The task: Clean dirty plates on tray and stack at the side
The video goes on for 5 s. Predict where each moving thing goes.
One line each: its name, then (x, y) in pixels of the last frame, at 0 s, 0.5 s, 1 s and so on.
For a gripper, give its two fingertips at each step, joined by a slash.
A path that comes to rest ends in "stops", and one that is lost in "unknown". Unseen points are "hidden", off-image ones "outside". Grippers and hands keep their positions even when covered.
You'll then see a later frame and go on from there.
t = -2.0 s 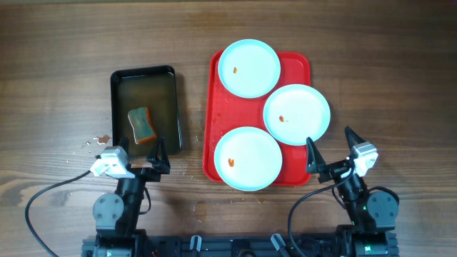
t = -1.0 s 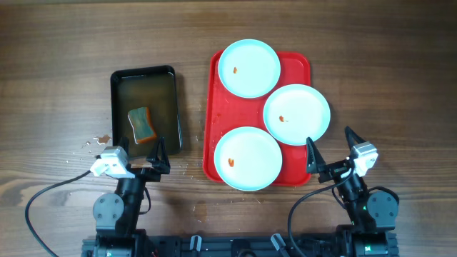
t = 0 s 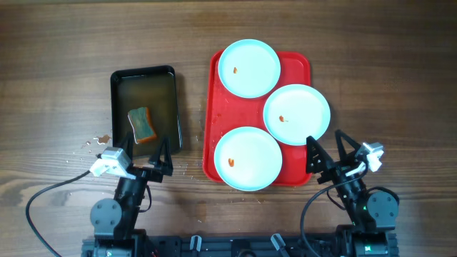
green and orange sponge: (142, 125) (142, 125) (142, 125) (144, 126) (145, 129) (146, 133) (174, 127) (208, 128) (234, 142) (231, 148) (194, 134)
light blue plate: (248, 158) (248, 158) (248, 158) (248, 158) (248, 158) (248, 158) (248, 158) (247, 153) (249, 150) stops
robot's left gripper: (132, 132)/(164, 135) (126, 119)/(162, 116) (116, 133)/(146, 116) (143, 127)/(145, 126) (132, 126)/(149, 120) (143, 131)/(143, 131) (173, 117)/(173, 117) (207, 126)/(207, 126) (238, 139)/(238, 139) (239, 150)/(239, 149) (209, 146)/(210, 146)
robot's right gripper: (309, 137)/(336, 131) (303, 139)/(331, 131) (297, 114)/(323, 117) (280, 136)/(303, 133) (274, 134)/(297, 131) (274, 135)/(297, 132) (274, 153)/(289, 154) (278, 161)/(278, 161) (280, 159)/(280, 159) (280, 160)/(280, 160) (275, 160)/(276, 160)

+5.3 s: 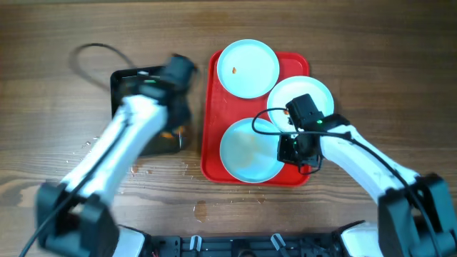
green and orange sponge: (172, 126) (141, 129) (145, 133) (147, 136) stops
light blue plate: (253, 150) (260, 148) (256, 148) (255, 148) (262, 138) (265, 116) (266, 112) (271, 117) (360, 107) (371, 113) (368, 115)
robot's left gripper: (165, 119)/(165, 119) (137, 123)/(137, 123) (134, 127)/(144, 122) (132, 124)/(150, 117) (131, 131)/(154, 121) stops
robot's right gripper: (285, 158)/(285, 158) (295, 133)/(296, 133) (280, 149)/(293, 147) (278, 144)/(279, 144) (295, 131)/(295, 131) (301, 112)/(301, 112) (294, 112)/(294, 112) (294, 122)/(295, 122) (402, 125)/(403, 125) (361, 107)/(372, 116) (330, 109)/(331, 109)

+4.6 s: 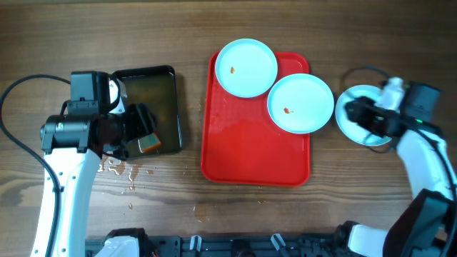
green and orange sponge: (147, 138) (147, 138) (147, 138) (147, 138) (148, 136) (149, 135) (156, 122) (230, 132) (238, 134) (226, 133) (170, 134)
light blue plate: (301, 104) (298, 109) (275, 144) (264, 148) (262, 145) (261, 142) (261, 141) (261, 139) (258, 139) (255, 139) (260, 140)
robot's left gripper: (130, 131)/(155, 120) (130, 131)/(155, 120) (130, 131)/(155, 120) (130, 131)/(155, 120) (134, 136)/(154, 127) (150, 139)/(150, 139) (151, 136)/(151, 136) (237, 129)/(238, 129) (258, 147)/(258, 147) (220, 134)/(220, 134) (147, 115)/(147, 115)
robot's right gripper: (345, 106)/(357, 113) (330, 113)/(330, 113) (307, 147)/(315, 151) (293, 142)/(301, 142) (291, 145)/(291, 145) (291, 145)/(291, 145) (291, 145)/(291, 145) (291, 144)/(291, 144) (290, 142)/(291, 142) (286, 146)/(286, 146) (288, 138)/(291, 139)

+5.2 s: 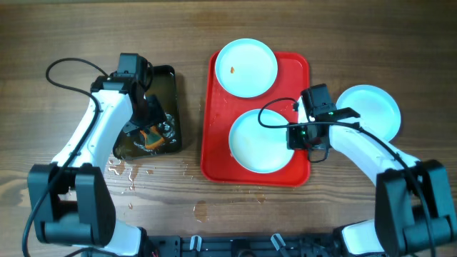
green and orange sponge: (151, 135) (150, 134) (150, 133) (150, 133) (150, 133) (150, 133) (151, 133) (155, 126) (159, 119) (179, 113) (258, 114)
light blue plate: (261, 141) (275, 111) (282, 102) (301, 112) (370, 116) stops
light blue plate: (246, 68) (246, 68) (246, 68) (246, 68) (246, 68) (247, 72) (249, 97) (253, 106) (257, 115) (261, 124) (259, 124)
robot's left gripper: (140, 127)/(160, 120) (133, 115)/(164, 102) (133, 116)/(164, 102) (133, 116)/(165, 102) (133, 116)/(165, 103) (133, 116)/(165, 103) (136, 117)/(168, 103) (137, 124)/(167, 113) (151, 138)/(151, 138) (174, 100)/(174, 100) (258, 128)/(258, 128)
robot's right gripper: (294, 142)/(294, 142) (305, 104)/(305, 104) (307, 101)/(307, 101) (314, 112)/(314, 112) (395, 120)/(403, 127) (273, 67)/(284, 65) (282, 110)/(283, 110) (292, 124)/(292, 124) stops

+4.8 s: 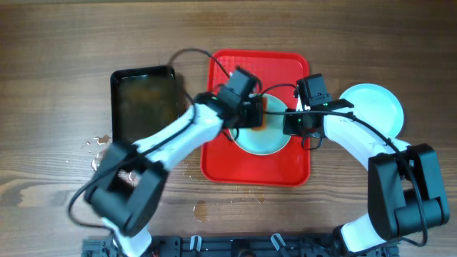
green and orange sponge: (258, 114) hidden (146, 113) (149, 124) stops
light blue plate: (261, 124) (256, 126) (262, 131) (275, 101) (277, 96) (275, 96) (336, 101) (372, 109) (370, 112) stops
robot's left gripper: (256, 115)/(256, 115) (223, 115)/(223, 115) (144, 110)/(144, 110) (131, 109)/(152, 100) (127, 111)/(151, 102) (127, 111)/(151, 102) (127, 112)/(151, 102) (128, 112)/(150, 104) (104, 159)/(146, 147) stops
robot's right gripper: (291, 127)/(291, 127) (287, 131)/(287, 131) (294, 130)/(294, 130) (297, 93)/(297, 92) (296, 90)/(296, 90) (292, 91)/(292, 91) (352, 98)/(352, 98) (397, 115)/(406, 125) (342, 135)/(379, 138) (312, 142)/(352, 123) (305, 143)/(343, 126)

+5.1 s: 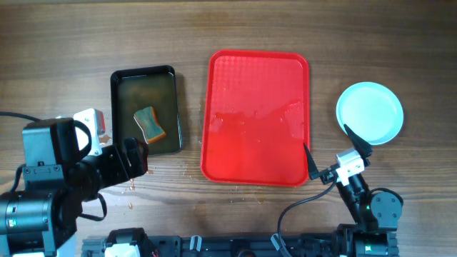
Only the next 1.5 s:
robot's left gripper: (104, 159)/(145, 148) (108, 122)/(151, 126) (129, 135)/(165, 138) (129, 135)/(164, 138)

